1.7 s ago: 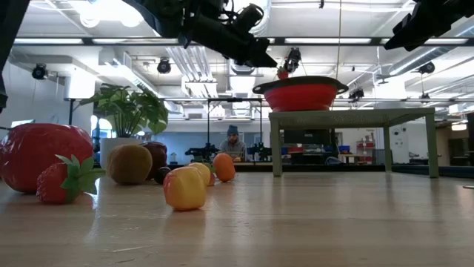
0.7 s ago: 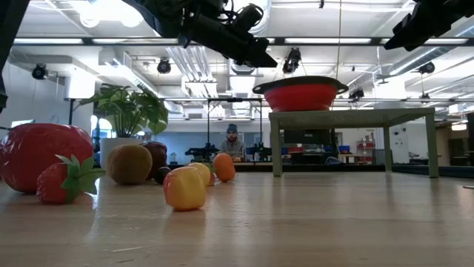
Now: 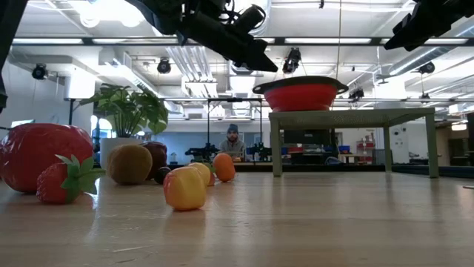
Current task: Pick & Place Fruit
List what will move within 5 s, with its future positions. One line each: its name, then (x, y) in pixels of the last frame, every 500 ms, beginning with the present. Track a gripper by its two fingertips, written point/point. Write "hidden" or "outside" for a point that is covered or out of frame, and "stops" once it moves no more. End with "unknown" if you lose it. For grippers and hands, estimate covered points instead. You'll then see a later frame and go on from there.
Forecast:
strawberry with large green leaves: (65, 182) (65, 182) (65, 182) (65, 182) (65, 182) (65, 182) (65, 182) (65, 182) (63, 182) (66, 181) (90, 171)
robot's left gripper: (273, 66)/(275, 66) (264, 72)/(265, 73) (231, 58)/(222, 56) (189, 41)/(167, 28) (153, 70)/(125, 57) (137, 132)/(104, 131) (120, 164)/(87, 168) (113, 165)/(80, 169) (105, 167)/(85, 170) (99, 168)/(94, 169) (98, 168)/(97, 168)

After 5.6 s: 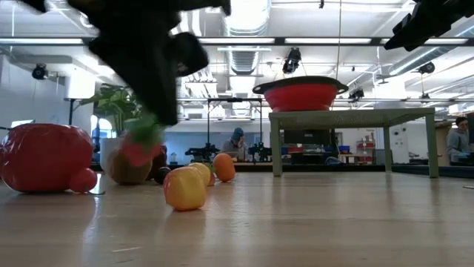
strawberry with large green leaves: (141, 142) (246, 86) (329, 39) (320, 36) (304, 51) (296, 70) (296, 81) hidden hidden hidden hidden
robot's left gripper: (167, 117)/(166, 117) (288, 46)/(288, 46) (335, 6)/(335, 5) (320, 12)/(320, 12) (301, 31)/(302, 31) (297, 57)/(297, 57) (296, 59)/(297, 58) (295, 57)/(300, 57) (302, 58)/(305, 58) (268, 87)/(269, 87) (214, 108)/(213, 107)

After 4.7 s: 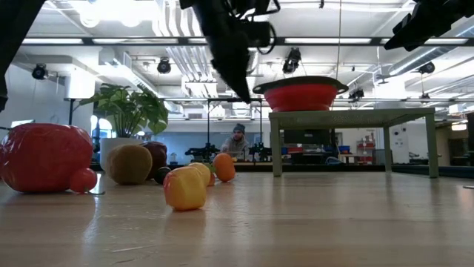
small strawberry with stem: (207, 176) (207, 176) (207, 176) (207, 176) (207, 176) (207, 176) (208, 176) (214, 177) (218, 173) (249, 143) (314, 59)
robot's left gripper: (245, 100)/(245, 99) (207, 107)/(205, 105) (199, 123)/(195, 121) (202, 148)/(198, 147) (198, 160)/(193, 161) (199, 163)/(195, 163) (198, 163)/(197, 163) (198, 163)/(197, 163) (198, 163)/(197, 163) (237, 131)/(236, 131) (307, 47)/(307, 46)

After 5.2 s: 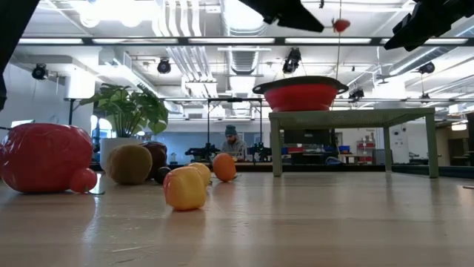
small strawberry with stem: (341, 25) (318, 35) (299, 54) (283, 70) hidden hidden hidden hidden hidden hidden hidden
robot's left gripper: (317, 27)/(317, 27) (298, 39)/(298, 39) (276, 59)/(276, 59) (269, 70)/(269, 70) (267, 72)/(268, 72) (267, 73)/(269, 74) (269, 76)/(271, 76) (261, 74)/(259, 75) (221, 72)/(217, 68) (157, 108)/(150, 104) (113, 133)/(98, 128)

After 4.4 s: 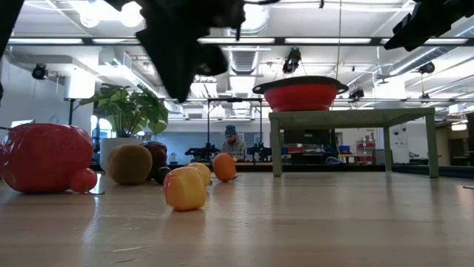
red cherry with stem: (84, 181) (84, 181) (84, 181) (84, 181) (84, 181) (99, 173) (125, 160) (151, 147) (209, 123) (273, 96) (296, 72)
robot's left gripper: (176, 99)/(170, 95) (111, 126)/(100, 121) (127, 152)/(102, 145) (111, 179)/(87, 177) (108, 192)/(92, 192) (98, 197)/(94, 197) (104, 189)/(104, 189) (170, 146)/(170, 146) (238, 114)/(238, 114) (291, 80)/(291, 80) (312, 53)/(312, 53)

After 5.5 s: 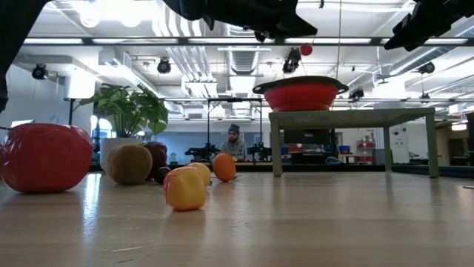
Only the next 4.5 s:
red cherry with stem: (306, 49) (289, 65) hidden hidden hidden hidden hidden hidden hidden hidden
robot's left gripper: (313, 29)/(313, 29) (294, 47)/(294, 47) (293, 64)/(293, 64) (293, 71)/(294, 71) (291, 60)/(294, 61) (279, 55)/(281, 55) (243, 70)/(242, 69) (205, 84)/(204, 81) (181, 113)/(180, 111) (170, 150)/(168, 149)

